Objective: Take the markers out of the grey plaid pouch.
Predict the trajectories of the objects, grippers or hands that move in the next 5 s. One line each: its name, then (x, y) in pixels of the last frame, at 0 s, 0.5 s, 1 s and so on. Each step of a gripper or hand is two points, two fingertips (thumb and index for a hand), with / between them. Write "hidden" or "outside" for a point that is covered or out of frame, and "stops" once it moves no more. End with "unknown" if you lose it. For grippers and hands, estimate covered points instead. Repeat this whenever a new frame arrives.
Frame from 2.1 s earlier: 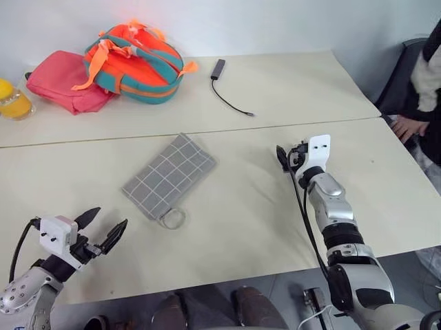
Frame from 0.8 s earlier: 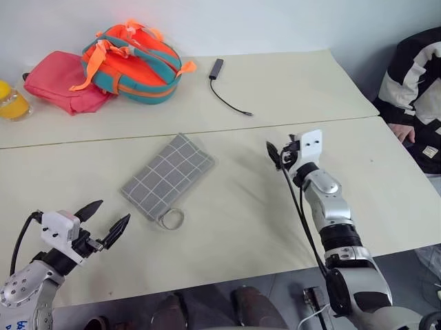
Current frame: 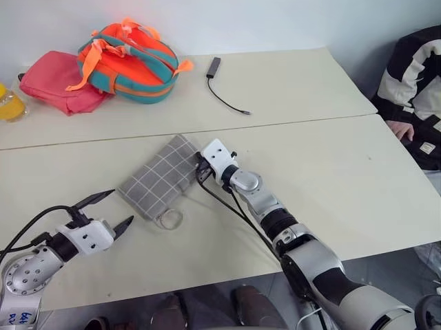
grey plaid pouch: (165, 177) (168, 177) (170, 177) (169, 173) (180, 171) (191, 170) (192, 171) (190, 172) (191, 171) (193, 171) (196, 171)
left gripper: (115, 189)/(134, 216) (138, 183)/(146, 211) (153, 184)/(152, 208) (154, 188)/(153, 193) (167, 185)/(165, 189) (180, 183)/(178, 186) (180, 186)/(177, 189) (171, 187)/(169, 191) (164, 183)/(163, 187) (167, 181)/(166, 186) (169, 181)/(168, 185)
right gripper: (195, 155)/(203, 151) (197, 157)/(205, 153) (198, 157)/(206, 153) (194, 163)/(201, 156) (182, 196)/(189, 183) (175, 207)/(180, 198) (190, 199)/(193, 195) (220, 189)/(222, 184) (244, 176)/(248, 167) (243, 174)/(248, 161) (232, 174)/(235, 165)
human hand: (411, 140)/(398, 140) (414, 142)/(400, 141) (414, 142)/(400, 142) (415, 142)/(401, 142) (420, 145)/(406, 144) stops

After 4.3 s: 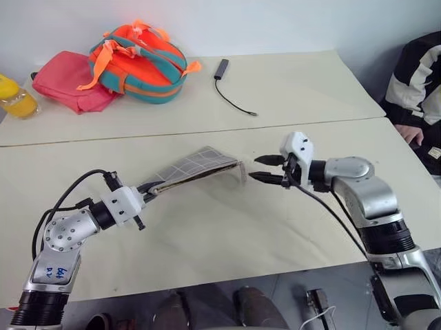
grey plaid pouch: (192, 171) (195, 171) (198, 171) (201, 171) (205, 174) (208, 177) (210, 176) (223, 173) (232, 179) (227, 181) (223, 181)
left gripper: (165, 181)/(165, 186) (168, 181)/(167, 185) (171, 181)/(170, 185) (174, 181)/(173, 186) (183, 182)/(182, 186) (190, 182)/(189, 186) (188, 179)/(188, 184) (194, 180)/(196, 187) (210, 193)/(212, 198) (206, 194)/(207, 198) (201, 193)/(203, 196)
right gripper: (248, 174)/(254, 159) (237, 174)/(241, 163) (225, 173)/(227, 167) (217, 175)/(218, 171) (209, 180)/(210, 175) (203, 187)/(204, 177) (202, 183)/(205, 174) (205, 181)/(212, 172) (219, 191)/(221, 180) (214, 191)/(215, 181) (209, 189)/(210, 182)

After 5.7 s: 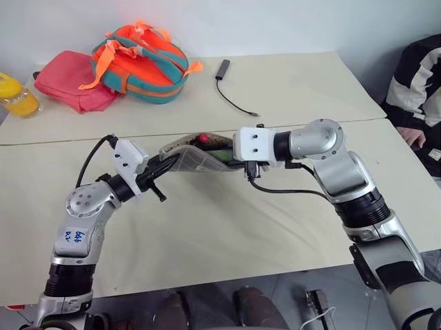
grey plaid pouch: (204, 154) (207, 160) (198, 153) (204, 153) (205, 153) (215, 157) (222, 165) (224, 176) (224, 179) (223, 180) (220, 176)
green highlighter: (222, 155) (226, 164) (266, 141) (284, 155) (282, 160) stops
left gripper: (179, 153)/(181, 156) (182, 160)/(183, 163) (169, 157)/(170, 159) (175, 158)/(177, 161) (177, 159)/(178, 162) (189, 165)/(191, 167) (200, 172)/(202, 175) (204, 179)/(205, 182) (202, 184)/(204, 187) (203, 188)/(204, 192) (200, 185)/(201, 188)
right gripper: (212, 162)/(212, 153) (218, 169)/(216, 160) (261, 148)/(263, 134) (276, 152)/(284, 140) (254, 120)/(271, 96) (222, 143)/(226, 128) (217, 167)/(217, 157) (224, 176)/(224, 165) (214, 184)/(213, 173) (210, 187)/(210, 178) (210, 182)/(210, 176)

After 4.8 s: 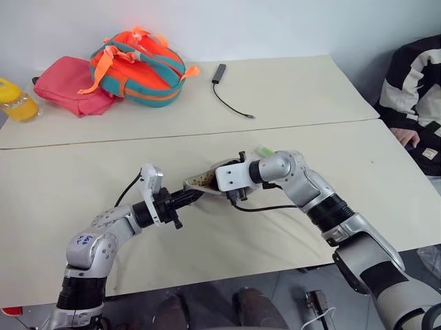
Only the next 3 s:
grey plaid pouch: (222, 179) (217, 173) (191, 162) (165, 151) (160, 151) stops
black marker with red cap: hidden (225, 176) (235, 171) (245, 167) (249, 166) stops
left gripper: (203, 189)/(204, 192) (196, 178)/(198, 181) (175, 173)/(176, 176) (153, 167)/(155, 171) (146, 161)/(157, 180) (134, 159)/(163, 180) (76, 182)/(110, 192)
right gripper: (207, 186)/(207, 181) (215, 177)/(214, 170) (225, 172)/(225, 166) (235, 168)/(235, 162) (244, 175)/(248, 160) (232, 178)/(245, 153) (245, 224)/(254, 197)
human hand: (415, 146)/(402, 146) (422, 149)/(410, 148) (423, 148)/(412, 147) stops

